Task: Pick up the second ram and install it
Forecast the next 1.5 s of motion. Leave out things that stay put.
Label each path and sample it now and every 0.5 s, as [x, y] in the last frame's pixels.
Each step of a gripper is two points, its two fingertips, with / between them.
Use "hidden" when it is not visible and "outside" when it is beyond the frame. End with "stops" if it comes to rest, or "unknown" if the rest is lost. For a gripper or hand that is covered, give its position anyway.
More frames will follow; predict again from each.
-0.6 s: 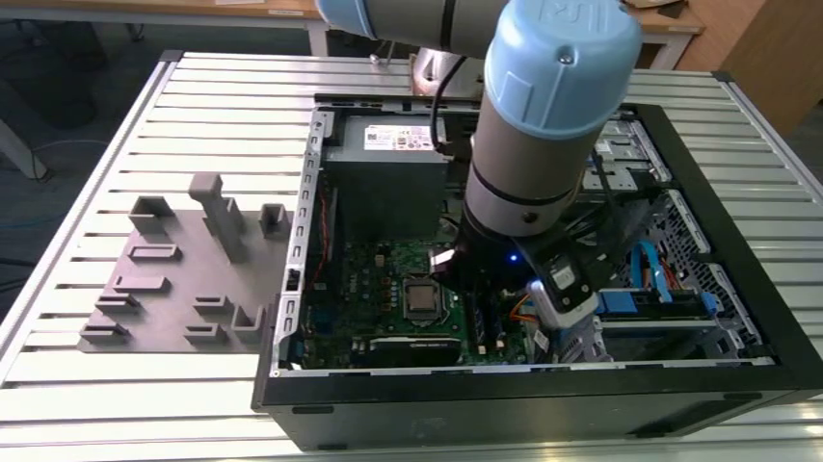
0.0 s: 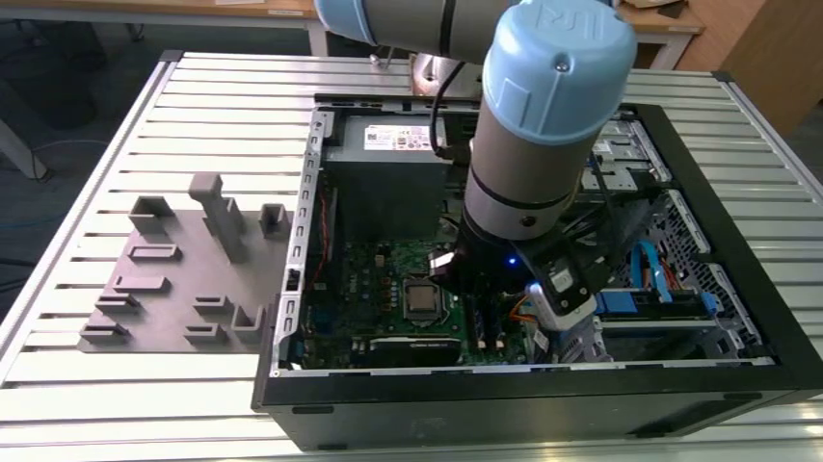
gripper: [480, 305]/[480, 305] [480, 303]/[480, 303] [483, 295]/[483, 295] [487, 285]/[487, 285]

